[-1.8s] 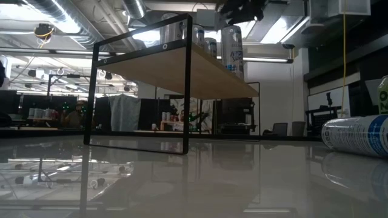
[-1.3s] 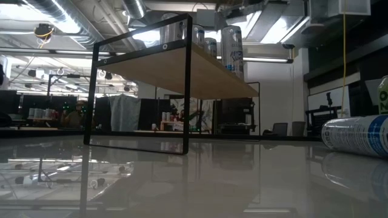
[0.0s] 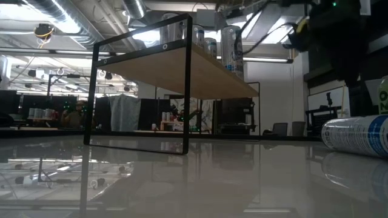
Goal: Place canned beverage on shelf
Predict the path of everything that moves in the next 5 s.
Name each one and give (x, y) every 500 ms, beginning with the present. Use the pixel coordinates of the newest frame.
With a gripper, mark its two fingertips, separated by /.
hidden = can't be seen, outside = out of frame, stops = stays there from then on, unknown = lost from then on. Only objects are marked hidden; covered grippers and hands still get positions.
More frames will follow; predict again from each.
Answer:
white and blue can: (360, 136) (360, 136) (353, 136) (354, 136) (355, 136) (356, 136) (355, 136) (351, 130) (348, 122) (317, 112) (289, 102)
robot's right gripper: (336, 79)/(346, 84) (337, 118)/(350, 123) (319, 119)/(335, 132) (316, 122)/(331, 133) (317, 124)/(333, 134) (324, 136)/(338, 142) (323, 136)/(336, 142) (313, 128)/(324, 137) (310, 100)/(319, 114) (290, 84)/(298, 100) (273, 71)/(279, 87)

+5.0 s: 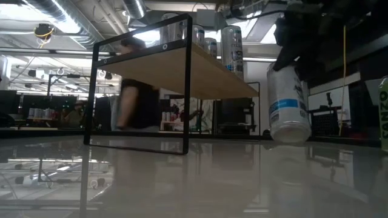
white and blue can: (289, 102) (279, 84) (282, 97) (283, 102) (284, 107) (285, 110) stops
robot's right gripper: (273, 71)/(279, 87) (269, 52)/(273, 68) (272, 70)/(277, 75) (272, 80)/(277, 81) (275, 86)/(279, 87) (275, 86)/(280, 88) (275, 87)/(280, 88) (269, 74)/(274, 78) (271, 76)/(277, 87) (279, 82)/(282, 90) (278, 85)/(282, 91)

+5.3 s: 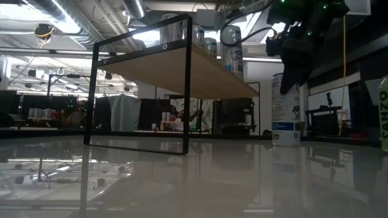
white and blue can: (286, 110) (289, 102) (284, 65) (253, 25) (224, 27) (222, 36) (221, 39) (220, 39) (217, 37) stops
robot's right gripper: (278, 93)/(282, 97) (279, 94)/(281, 98) (282, 51)/(286, 61) outside/(261, 13) (219, 6)/(225, 19) (217, 23)/(224, 33) (215, 25)/(223, 36) (213, 26)/(221, 36) (208, 23)/(216, 34) stops

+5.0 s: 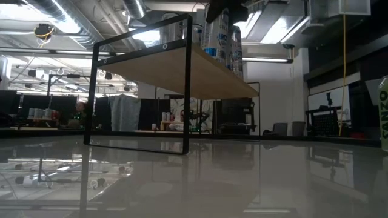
robot's left gripper: outside outside outside outside outside outside outside outside (222, 3)/outside (227, 0)/outside (227, 1)/outside
robot's right gripper: (208, 23)/(216, 34) (209, 23)/(216, 34) (209, 23)/(216, 34) (208, 21)/(216, 34) (208, 21)/(217, 35) (218, 1)/(226, 19) outside/(275, 8) outside/(324, 18) (386, 45)/outside outside outside

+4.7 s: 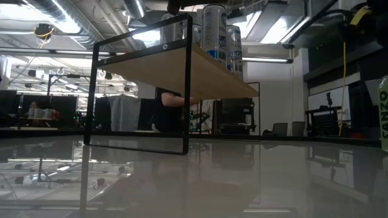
green Sanzo can: (385, 113) (384, 113) (383, 113) (368, 109) (343, 103) (318, 96) (299, 99) (289, 102) stops
robot's left gripper: (227, 1)/outside (227, 1)/outside (227, 1)/outside outside outside outside outside outside outside outside outside
robot's right gripper: outside outside outside outside/(371, 98) outside/(347, 89) (350, 69)/(294, 70) (313, 87)/(265, 85) (312, 84)/(255, 83) (318, 70)/(254, 71) (323, 25)/(279, 31) (335, 13)/(312, 18)

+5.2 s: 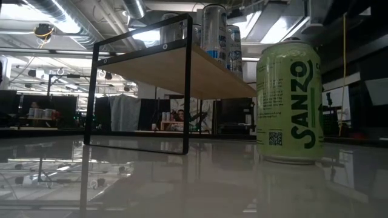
green Sanzo can: (290, 102) (290, 102) (290, 102) (290, 102) (290, 102) (290, 102) (290, 102) (291, 102) (284, 74) (274, 40) (267, 12)
robot's left gripper: outside outside (284, 24)/outside (285, 48)/(297, 21) (285, 63)/(294, 45) (288, 97)/(299, 91) (288, 98)/(299, 92) (289, 96)/(299, 93) (290, 88)/(298, 83) (285, 16)/outside outside

